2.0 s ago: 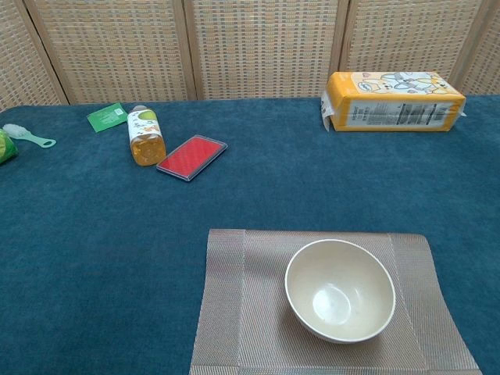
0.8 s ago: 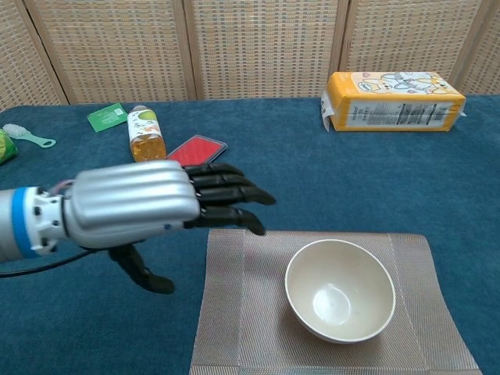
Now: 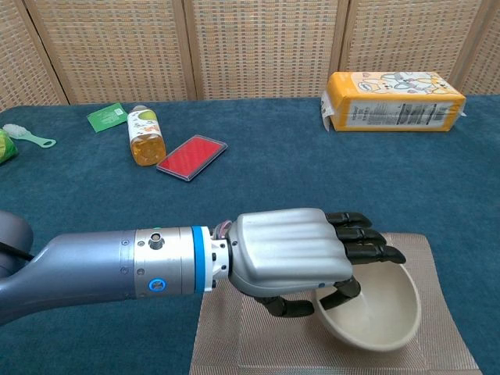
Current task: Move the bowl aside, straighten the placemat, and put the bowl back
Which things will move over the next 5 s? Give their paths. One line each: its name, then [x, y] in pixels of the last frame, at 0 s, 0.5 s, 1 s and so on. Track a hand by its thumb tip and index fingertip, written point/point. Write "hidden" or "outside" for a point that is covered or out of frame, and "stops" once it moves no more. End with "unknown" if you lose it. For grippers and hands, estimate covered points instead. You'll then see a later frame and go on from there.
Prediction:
cream bowl: [366, 299] [327, 184] [152, 148] [56, 152] [31, 171] stops
left robot hand: [311, 309]/[323, 305] [274, 200]/[282, 195] [120, 167]/[125, 160] [33, 177]/[42, 155] [17, 204]/[53, 137] [56, 224]/[113, 146] [111, 324]/[176, 290] [137, 373]/[215, 373] [171, 373]/[239, 373] [187, 373]/[249, 373] [202, 373]/[255, 373]

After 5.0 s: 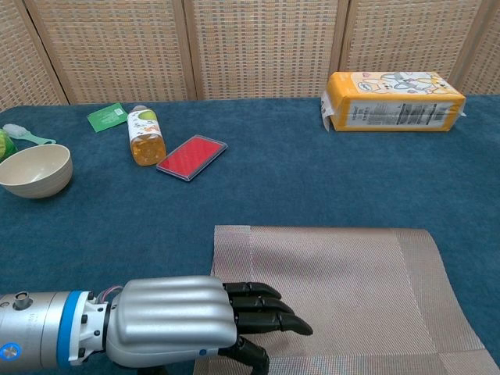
taupe woven placemat: [334, 305] [340, 302] [341, 301] [343, 299] [344, 299] [341, 288] [332, 260] [323, 261] stops
left robot hand: [202, 373]/[255, 373] [208, 373]/[254, 373] [220, 373]/[241, 373] [233, 373]/[243, 373] [258, 316]/[264, 313] [271, 192]/[276, 187] [231, 134]/[233, 127] [201, 118]/[204, 94] [138, 101]/[154, 19] [3, 107]/[18, 6] outside
right robot hand: outside outside outside outside outside outside outside outside outside [496, 285]/[405, 209] [476, 365]/[362, 285]

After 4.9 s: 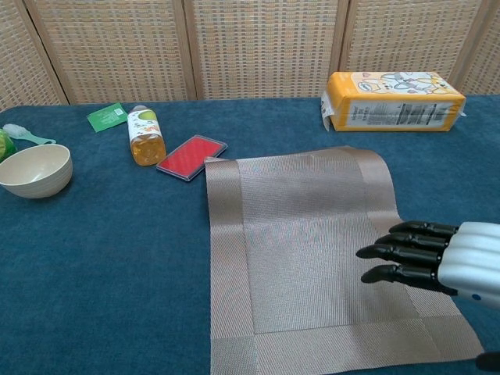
taupe woven placemat: [323, 262] [323, 262] [320, 260] [307, 248] [300, 237] [301, 247] [342, 260] [379, 237] [387, 212] [380, 213] [380, 213]
left robot hand: outside outside outside outside outside outside outside outside [0, 172]/[5, 82] [0, 184]/[20, 89] [50, 216]/[107, 123]
right robot hand: [478, 362]/[363, 279] [465, 373]/[355, 302] [446, 363]/[349, 295] [422, 335]/[348, 281] [404, 301]/[362, 286] [403, 299]/[390, 303] [481, 305]/[471, 301] [498, 201]/[484, 199] [445, 142]/[433, 139] [478, 104]/[396, 61] [498, 94]/[461, 42]

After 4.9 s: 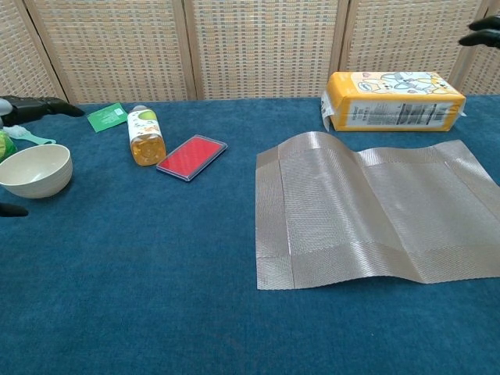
taupe woven placemat: [380, 213] [380, 213] [380, 213] [380, 213] [380, 213] [384, 211] [384, 210] [384, 210] [384, 209] [355, 223] [323, 242]
left robot hand: [26, 213]/[82, 114] [145, 230]/[209, 159] [219, 259]/[266, 226] [243, 277]/[292, 248] [255, 280]/[302, 254] [268, 268]/[303, 253] [276, 264]/[297, 259] [283, 262]/[292, 260] [274, 245]/[280, 243] [207, 245]/[216, 243] [147, 262]/[157, 262]

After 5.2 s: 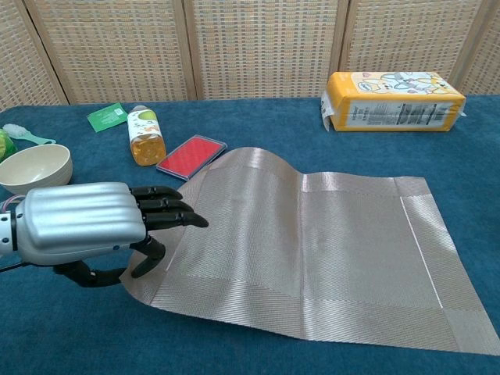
cream bowl: [34, 171] [34, 171] [34, 171] [34, 171] [34, 171] [34, 171] [34, 171] [34, 171] [34, 171] [37, 169] [55, 136]
taupe woven placemat: [309, 252] [286, 272] [281, 281] [266, 287] [248, 290] [241, 291] stops
left robot hand: [125, 274]/[134, 274] [90, 300]/[99, 302] [83, 324]/[90, 327] [62, 340]/[70, 344] [35, 348]/[42, 352] [9, 349]/[49, 323] [21, 251]/[112, 159] [9, 200]/[56, 124] [25, 213]/[43, 175] [34, 195]/[37, 170] [54, 166]/[55, 141]

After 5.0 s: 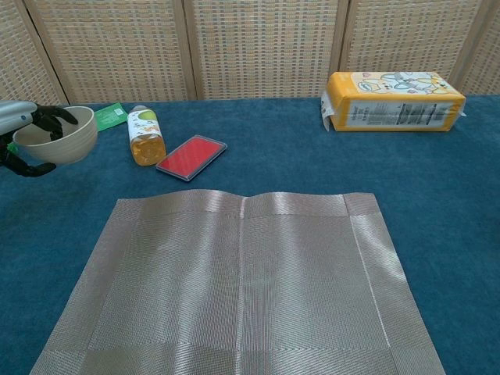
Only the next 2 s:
cream bowl: [55, 136] [204, 170] [253, 253] [243, 253] [243, 255]
left robot hand: [54, 166]/[55, 141] [180, 205]/[190, 185] [219, 283]/[225, 273] [197, 273]/[234, 235] [177, 260]/[260, 180]

